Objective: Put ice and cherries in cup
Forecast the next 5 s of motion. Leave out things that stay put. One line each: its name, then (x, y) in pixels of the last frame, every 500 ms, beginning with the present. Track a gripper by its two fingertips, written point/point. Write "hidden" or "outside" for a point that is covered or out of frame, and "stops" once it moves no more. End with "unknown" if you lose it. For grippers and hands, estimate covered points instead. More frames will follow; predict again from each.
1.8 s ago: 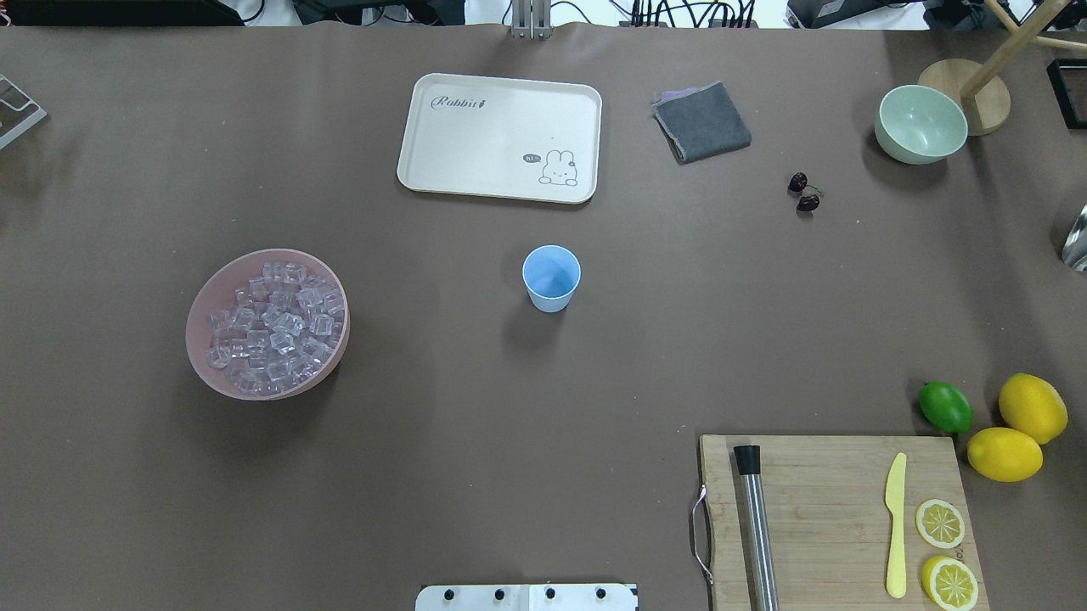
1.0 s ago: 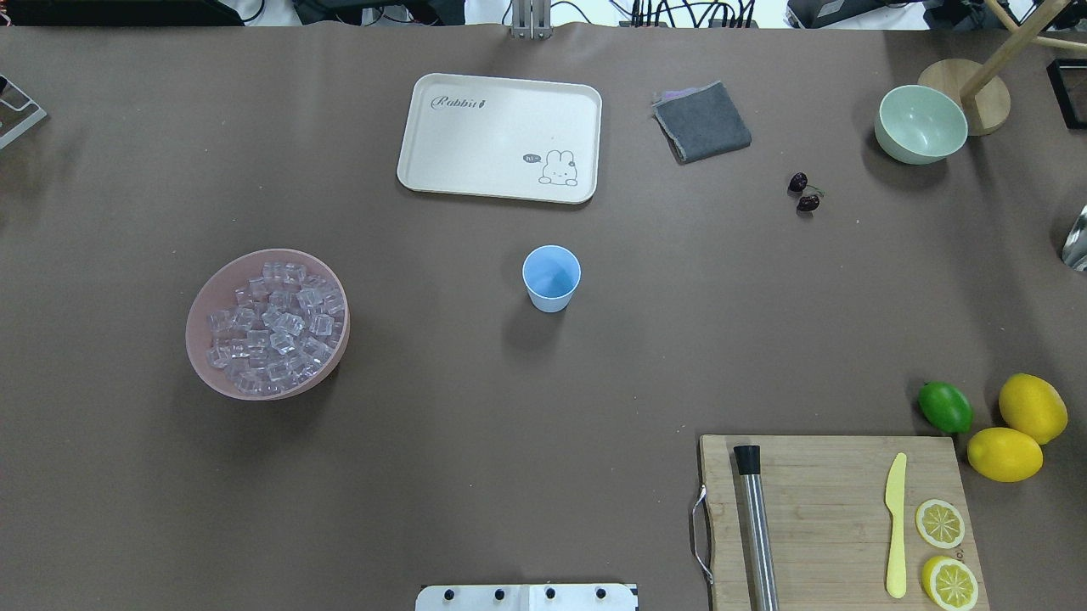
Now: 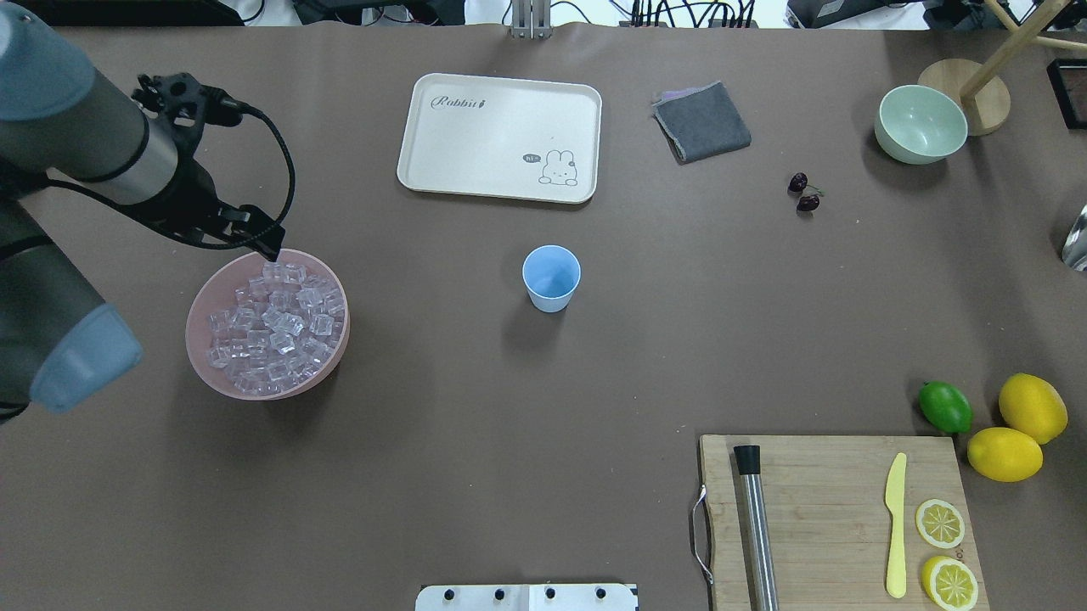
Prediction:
clear ice cube: (282, 341) (282, 341) (282, 341) (282, 341) (283, 341) (284, 341) (283, 338) (288, 324) (304, 299) (381, 259) (474, 235)
robot's left gripper: (208, 241)/(277, 257) (240, 299)/(309, 309) (242, 304)/(308, 314) (242, 308)/(308, 317) (245, 316)/(312, 322) (245, 330)/(312, 335) (258, 332)/(303, 335) (266, 330)/(299, 333) (263, 308)/(297, 310) (367, 245)/(401, 250) (492, 231)/(525, 235)

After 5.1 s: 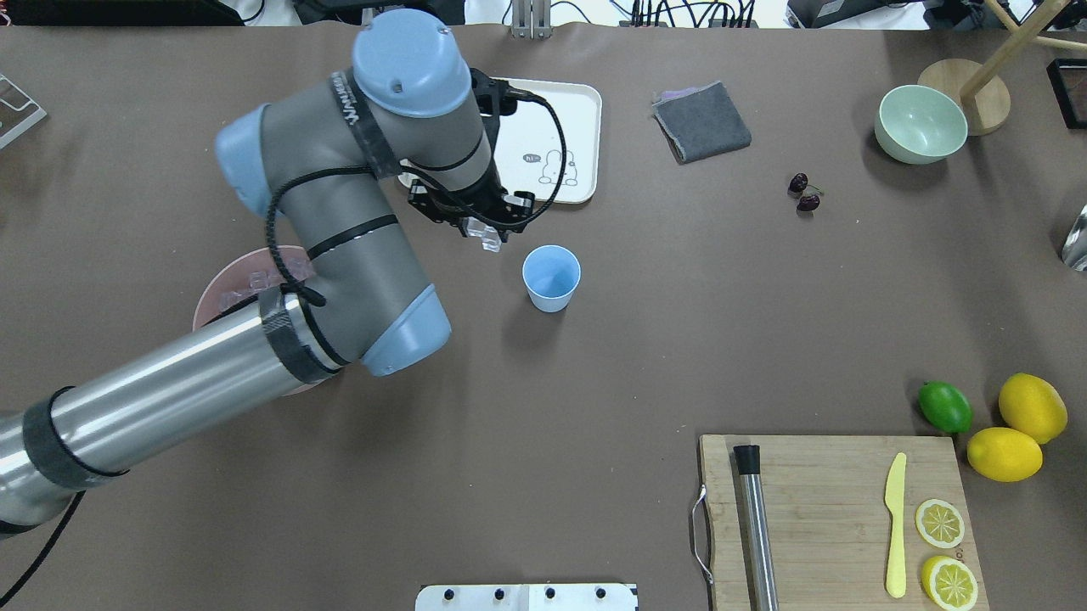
clear ice cube: (486, 234) (535, 239) (544, 258) (548, 279) (547, 290) stops
robot's left gripper: (505, 232)/(536, 236) (527, 234)/(558, 237) (539, 255)/(571, 259) (536, 253)/(569, 257) (482, 224)/(547, 229) (324, 244)/(388, 245) (276, 280)/(339, 280) (271, 300)/(333, 301) (277, 313)/(338, 316) (275, 316)/(332, 320) (292, 319)/(323, 320)

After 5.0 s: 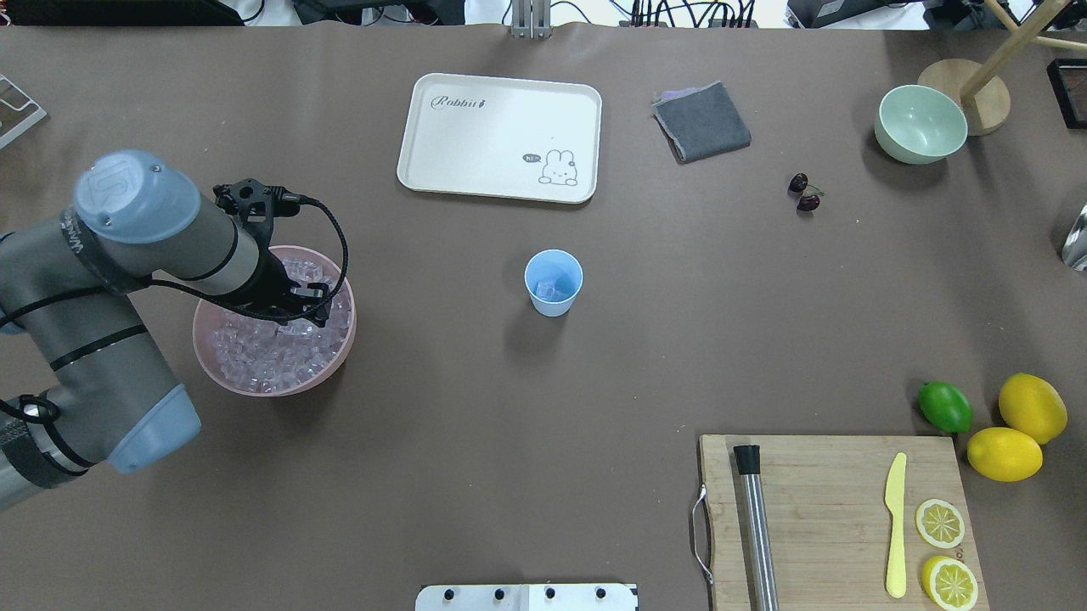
clear ice cube: (297, 324) (307, 309) (322, 293) (403, 269) (484, 244) (541, 232) (548, 243) (550, 249) (549, 285) (549, 295) (549, 295)
robot's left gripper: (289, 318)/(324, 320) (301, 319)/(319, 320) (323, 287)/(342, 288) (437, 218)/(458, 218) (516, 201)/(535, 201) (535, 225)/(554, 225) (542, 235)/(562, 235) (542, 240)/(562, 240) (531, 240)/(576, 241) (477, 203)/(541, 204) (429, 175)/(492, 178)
robot's right gripper: outside outside outside outside outside outside outside outside outside (998, 138)/(1064, 130) (826, 153)/(887, 148)

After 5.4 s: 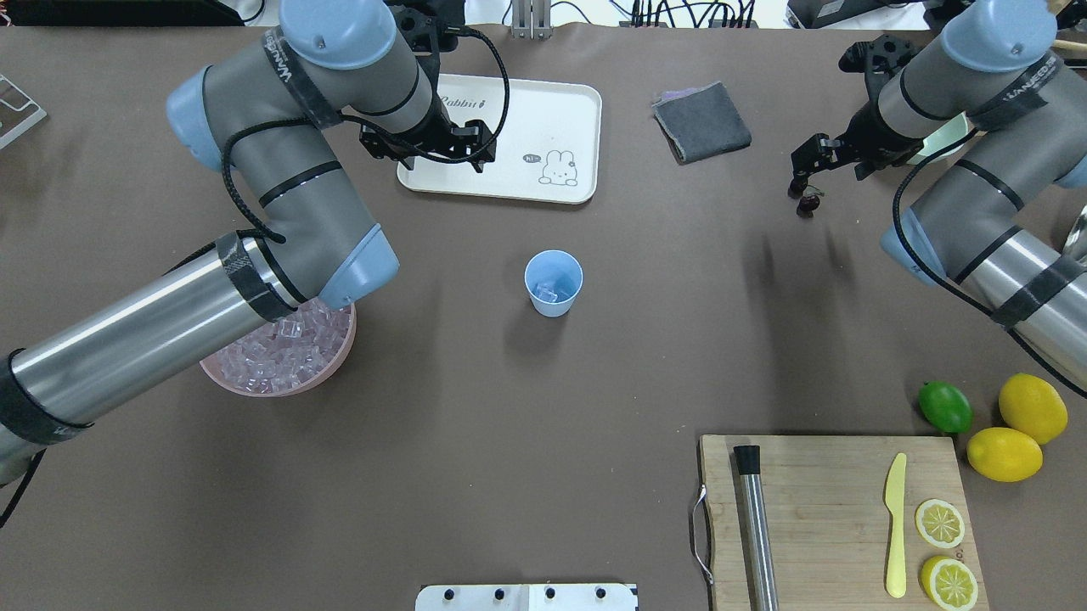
robot's left gripper: (415, 163)/(478, 166) (389, 159)/(450, 164) (379, 165)/(441, 170) (372, 165)/(433, 171) (367, 166)/(428, 172) (367, 172)/(427, 179) stops
robot's right gripper: (800, 179)/(857, 175) (789, 196)/(845, 191) (784, 201)/(840, 195) (781, 207)/(830, 200) (782, 208)/(821, 202) (786, 210)/(822, 201) (789, 208)/(818, 200) (796, 205)/(811, 201) (795, 188)/(801, 186) (727, 160)/(734, 160) (603, 192)/(610, 193)

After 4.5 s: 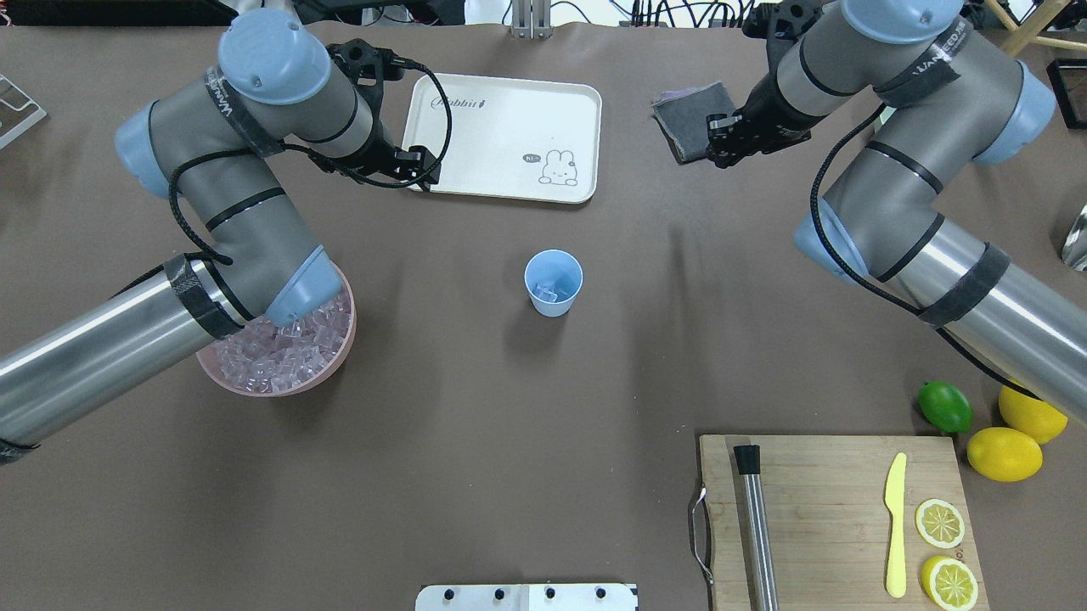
robot's left gripper: (367, 177)/(426, 185) (368, 176)/(428, 184) (371, 171)/(431, 181) (366, 171)/(426, 181) (359, 174)/(418, 184) (264, 158)/(324, 170) (63, 137)/(125, 153) outside outside outside outside
robot's right gripper: (719, 161)/(726, 161) (595, 196)/(603, 197) (556, 253)/(564, 254) (545, 283)/(553, 284) (533, 277)/(575, 278) (587, 223)/(653, 224) (778, 153)/(842, 148) (1018, 162)/(1074, 143) outside outside outside

